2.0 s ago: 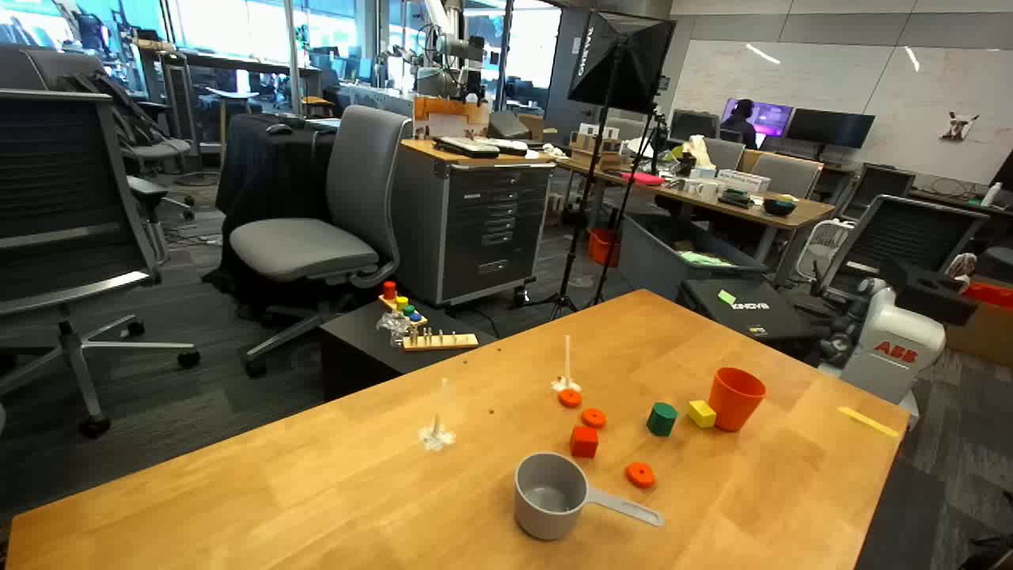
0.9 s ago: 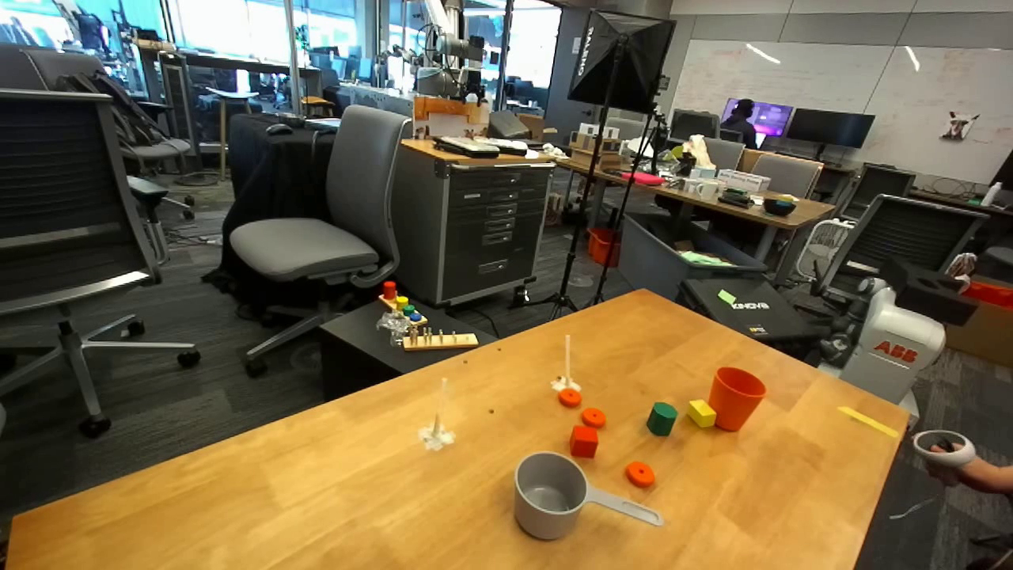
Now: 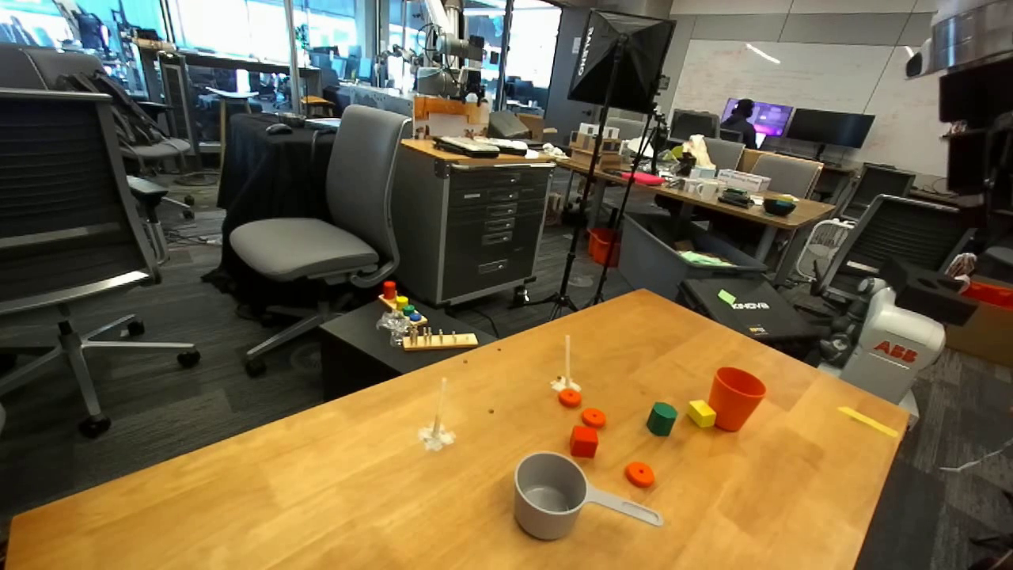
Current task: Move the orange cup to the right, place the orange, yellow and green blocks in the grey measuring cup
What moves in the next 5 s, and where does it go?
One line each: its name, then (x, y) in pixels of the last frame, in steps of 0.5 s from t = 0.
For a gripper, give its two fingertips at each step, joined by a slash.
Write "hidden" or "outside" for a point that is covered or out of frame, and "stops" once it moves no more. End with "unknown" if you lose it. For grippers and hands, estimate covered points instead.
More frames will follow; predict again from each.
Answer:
orange cup: (734, 397) (734, 397) (734, 397) (734, 397) (734, 397) (734, 397) (734, 397) (734, 397) (736, 385) (739, 363) (750, 357)
gripper: (1000, 206)/(978, 224) (858, 295)/(813, 308) (817, 312)/(768, 326) (749, 328)/(697, 330) (730, 351)/(674, 347) (750, 361)/(693, 356) (747, 368)/(690, 362) (732, 386)/(690, 382) (720, 374)/(711, 372) (718, 342)/(715, 341) (734, 342)/(731, 341)

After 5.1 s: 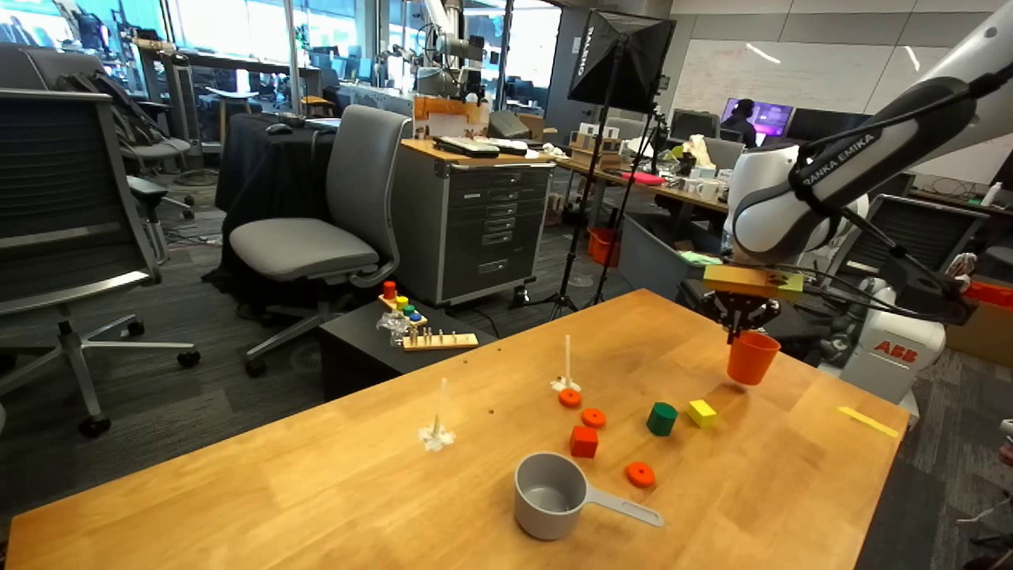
yellow block: (701, 413) (701, 413) (701, 413) (701, 413) (701, 413) (701, 413) (694, 390) (686, 361) (658, 371) (627, 396) (601, 430)
gripper: (735, 343)/(732, 343) (736, 351)/(724, 349) (730, 329)/(689, 322) (729, 331)/(675, 327) (738, 386)/(683, 390) (728, 410)/(684, 417) (721, 409)/(702, 412) (703, 367)/(684, 368) (659, 347)/(638, 345) (640, 395)/(617, 393) (613, 429)/(589, 428)

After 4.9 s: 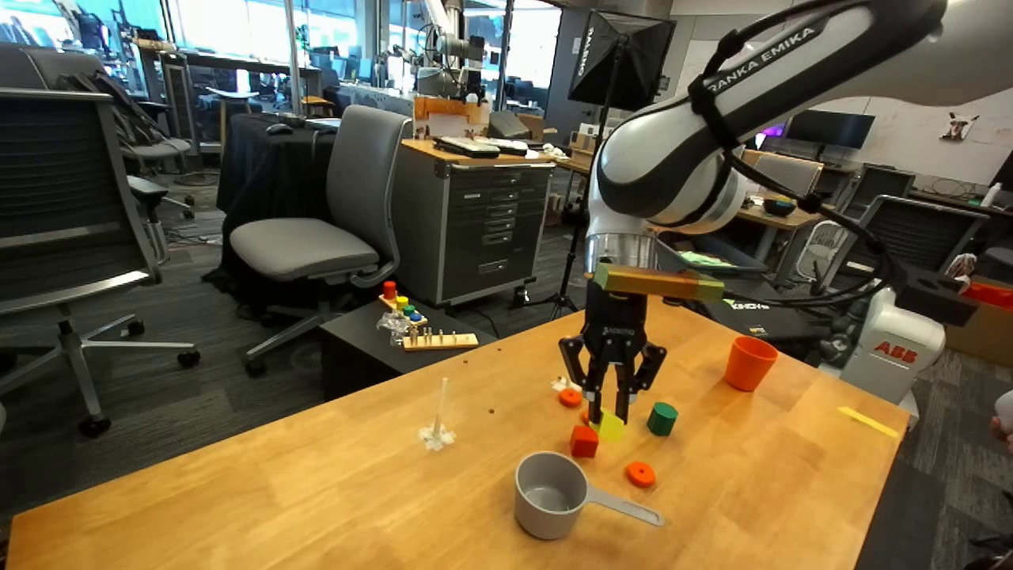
yellow block: (609, 426) (578, 441) (563, 450) (548, 496) stops
gripper: (622, 422)/(598, 421) (589, 437)/(565, 438) (577, 438)/(553, 439) (588, 446)/(542, 448) (610, 408)/(548, 415) (634, 377)/(579, 385) (626, 403)/(572, 409) (615, 418)/(560, 424) (613, 426)/(556, 432) (611, 437)/(554, 439) (610, 449)/(556, 450)

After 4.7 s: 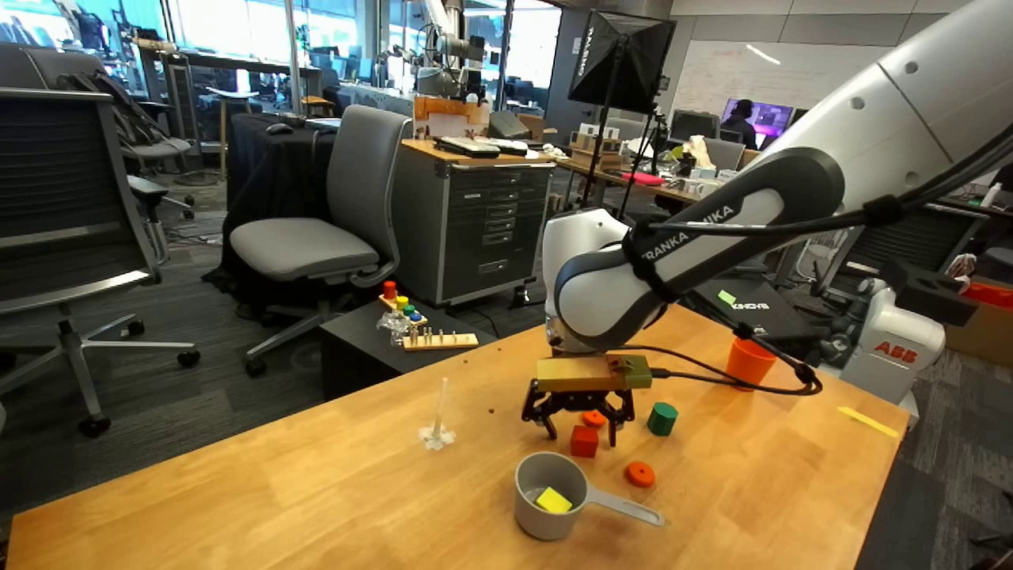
orange cube block: (584, 442) (586, 437) (587, 433) (567, 405) (561, 410) (570, 440) (555, 486) (541, 492) stops
gripper: (611, 442)/(554, 444) (608, 450)/(564, 451) (602, 446)/(575, 446) (578, 409)/(549, 406) (564, 427)/(532, 423) (582, 451)/(548, 448) (608, 458)/(547, 453) (632, 403)/(571, 402) (677, 388)/(620, 388) (701, 403)/(644, 403) (712, 410)/(654, 409)

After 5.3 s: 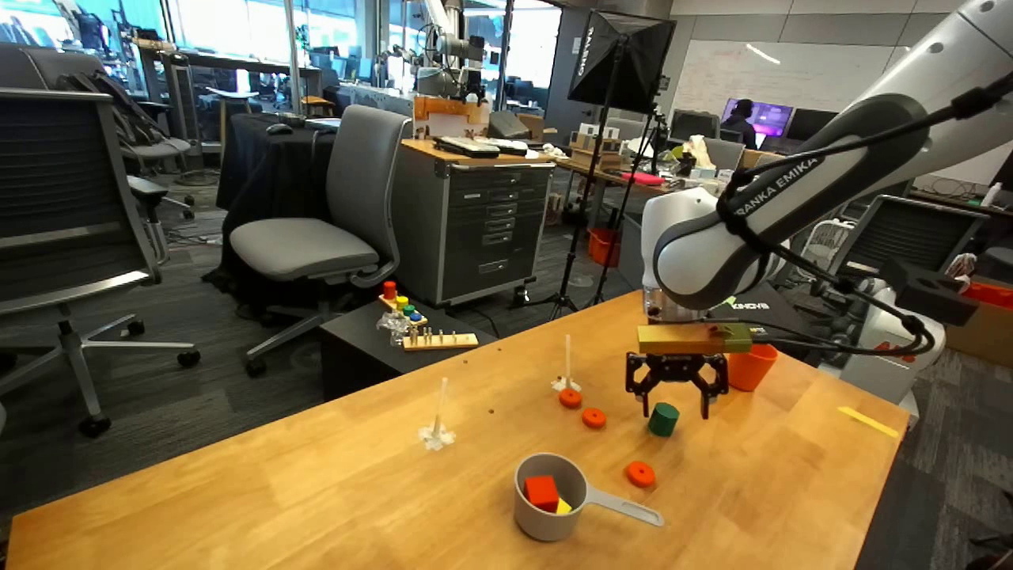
green cylinder block: (663, 420) (649, 402) (634, 385) (617, 401) (601, 444) (593, 463) (593, 484) stops
gripper: (704, 416)/(649, 415) (679, 410)/(654, 408) (654, 376)/(628, 374) (628, 397)/(599, 395) (613, 442)/(582, 445) (604, 453)/(567, 459) (607, 430)/(540, 441) (628, 415)/(565, 422) (640, 416)/(580, 412) (630, 457)/(567, 448) (621, 480)/(555, 467)

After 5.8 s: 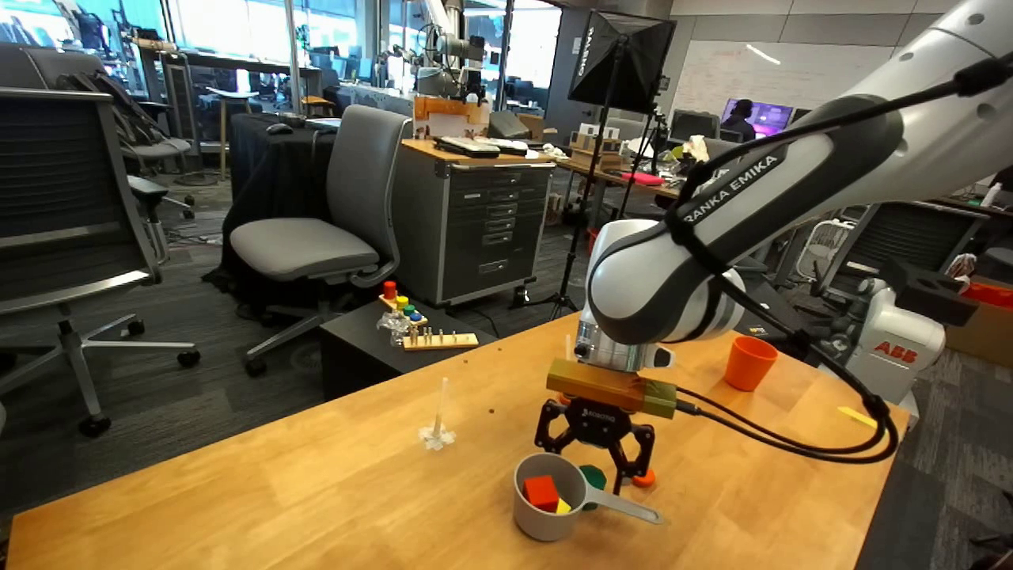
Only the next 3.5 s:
green cylinder block: (589, 486) (579, 475) (574, 455) (554, 422) (545, 430) (550, 452) (554, 465) (557, 469)
gripper: (615, 500)/(558, 483) (594, 491)/(565, 480) (594, 469)/(566, 458) (568, 434)/(540, 421) (560, 448)/(528, 434) (570, 462)/(538, 449) (595, 464)/(533, 440) (615, 446)/(547, 423)

